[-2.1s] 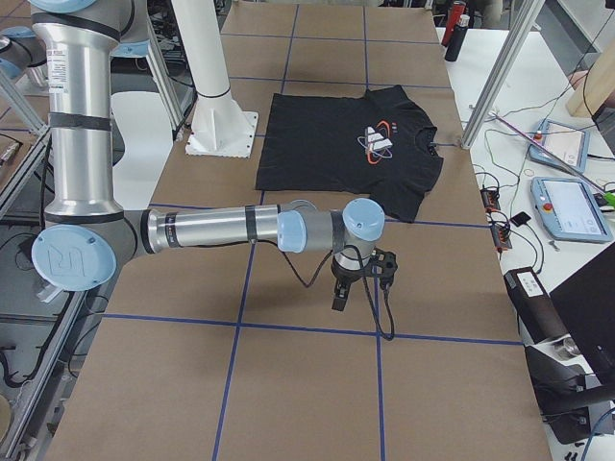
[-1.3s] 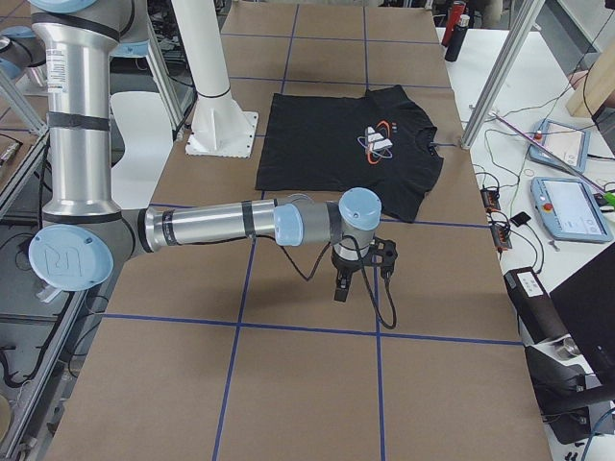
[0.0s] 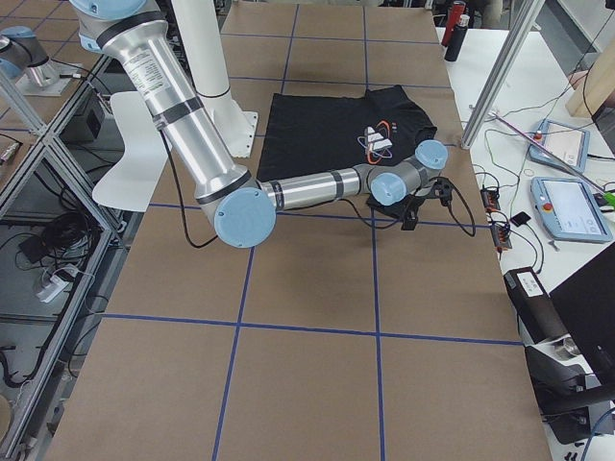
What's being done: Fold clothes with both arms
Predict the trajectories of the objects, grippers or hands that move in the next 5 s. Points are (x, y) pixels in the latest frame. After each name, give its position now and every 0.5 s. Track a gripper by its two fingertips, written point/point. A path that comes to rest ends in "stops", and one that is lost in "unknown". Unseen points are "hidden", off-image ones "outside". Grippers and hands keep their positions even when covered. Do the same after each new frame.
robot's right gripper: (400, 206)/(403, 229) (411, 208)/(417, 229) (414, 209)/(420, 227) (410, 211)/(416, 227) (411, 217)/(414, 224) (413, 211)/(413, 211) (406, 181)/(406, 181) (399, 157)/(399, 157) stops

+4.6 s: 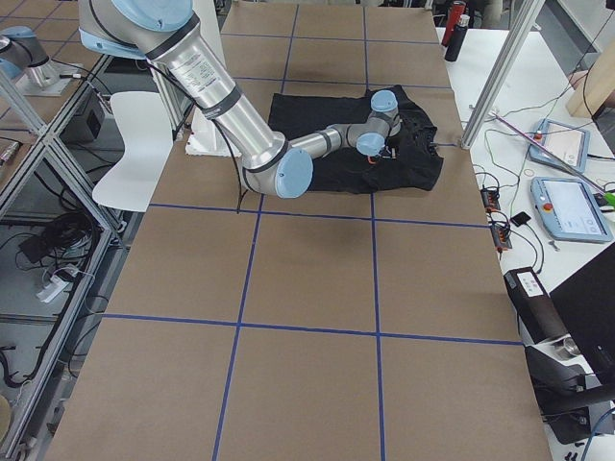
robot's left gripper: outside/(357, 5) (371, 4)/(364, 10) (383, 31)/(377, 36) (391, 58)/(384, 63) (398, 71)/(393, 76) (399, 79)/(395, 83) (399, 82)/(397, 85) (399, 84)/(396, 87) (398, 86)/(395, 89) (396, 85)/(396, 86) (387, 78)/(387, 78)
robot's right gripper: (396, 157)/(396, 157) (397, 147)/(397, 157) (384, 131)/(383, 152) (372, 131)/(371, 154) stops

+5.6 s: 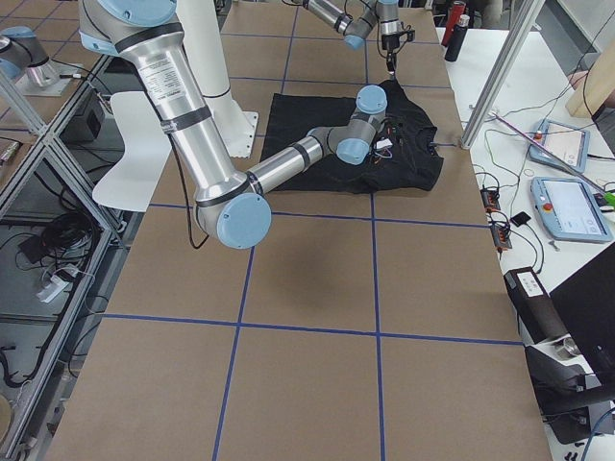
robot's left gripper: (392, 81)/(392, 81) (394, 98)/(394, 98) (400, 106)/(400, 106) (395, 101)/(394, 104) (370, 87)/(369, 88) (363, 81)/(363, 81) stops
robot's right gripper: (372, 136)/(370, 160) (372, 138)/(371, 161) (372, 139)/(371, 162) (372, 139)/(368, 162) (344, 141)/(333, 159) (306, 154)/(290, 168) (280, 171)/(263, 185) (264, 179)/(250, 191) (259, 184)/(248, 193) (256, 186)/(252, 190) (259, 185)/(259, 185)

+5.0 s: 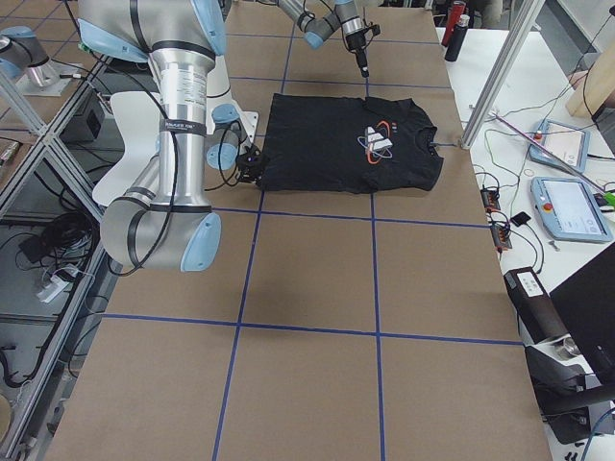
black printed t-shirt: (349, 145) (347, 145) (346, 146) (345, 146) (345, 146) (344, 146) (344, 146) (343, 145) (345, 143) (361, 143) (372, 143)
robot's left gripper: (364, 77)/(366, 78) (340, 73)/(344, 72) (301, 78)/(307, 78) (276, 87)/(283, 90) (269, 92)/(275, 95) (270, 95)/(273, 96) (271, 92)/(271, 92) (268, 81)/(268, 81) (286, 69)/(286, 69) (333, 68)/(333, 68) (360, 69)/(360, 69)
robot's right gripper: (259, 185)/(259, 185) (255, 179)/(255, 179) (247, 177)/(247, 177) (244, 180)/(244, 180) (244, 180)/(244, 180) (244, 180)/(244, 180) (244, 180)/(244, 180) (244, 172)/(244, 172) (266, 163)/(266, 163) (317, 149)/(317, 149) (362, 155)/(362, 155)

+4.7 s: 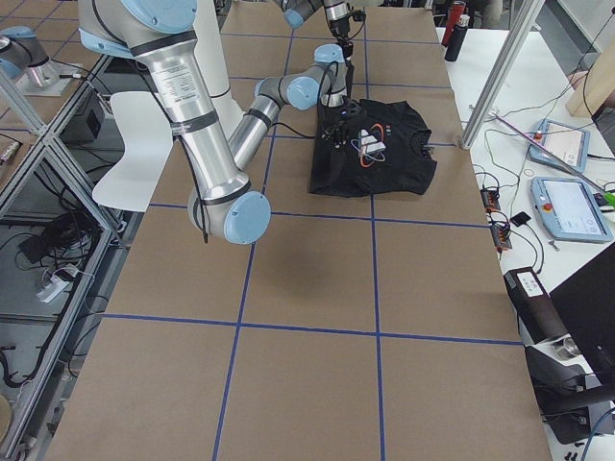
black printed t-shirt: (369, 143) (375, 143) (381, 142) (382, 142) (383, 143) stops
robot's left gripper: (349, 67)/(349, 67) (369, 70)/(369, 70) (385, 72)/(385, 72) (392, 71)/(392, 71) (398, 77)/(398, 77) (400, 80)/(401, 80) (402, 82)/(402, 82) (403, 82)/(405, 82) (403, 78)/(408, 79) stops
robot's right gripper: (340, 152)/(340, 152) (380, 160)/(380, 160) (402, 167)/(402, 167) (412, 172)/(412, 172) (417, 178)/(417, 178) (416, 185)/(416, 185) (416, 189)/(416, 189) (418, 186)/(417, 186) (419, 172)/(409, 182) (379, 169)/(367, 181) (354, 172)/(340, 183)

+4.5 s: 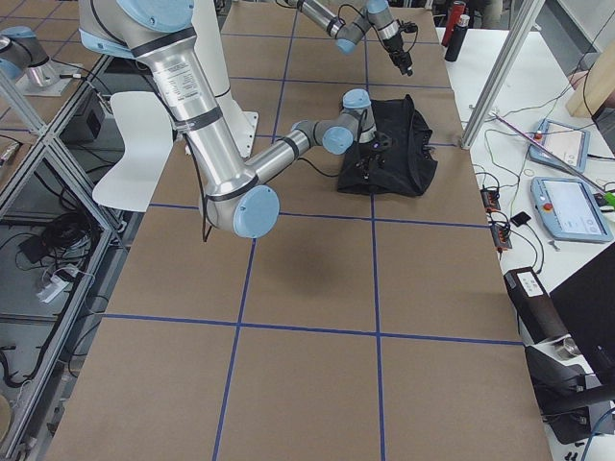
black printed t-shirt: (385, 147) (385, 147) (385, 147) (385, 147) (384, 147) (372, 151) (360, 155) (348, 159) (332, 161) (317, 163) (317, 163)
robot's left gripper: (404, 75)/(410, 76) (404, 74)/(409, 76) (404, 75)/(409, 76) (403, 74)/(409, 76) (402, 74)/(407, 76) (400, 74)/(406, 76) (400, 73)/(405, 74) (398, 71)/(403, 72) (392, 72)/(397, 72) (369, 80)/(375, 79) (333, 101)/(340, 103)
robot's right gripper: (382, 169)/(370, 181) (355, 172)/(341, 183) (346, 179)/(332, 189) (345, 180)/(331, 190) (345, 181)/(337, 187) (345, 183)/(345, 183) (337, 174)/(337, 174) (280, 169)/(280, 169) (232, 157)/(226, 160) (261, 137)/(242, 146) (317, 126)/(297, 138)

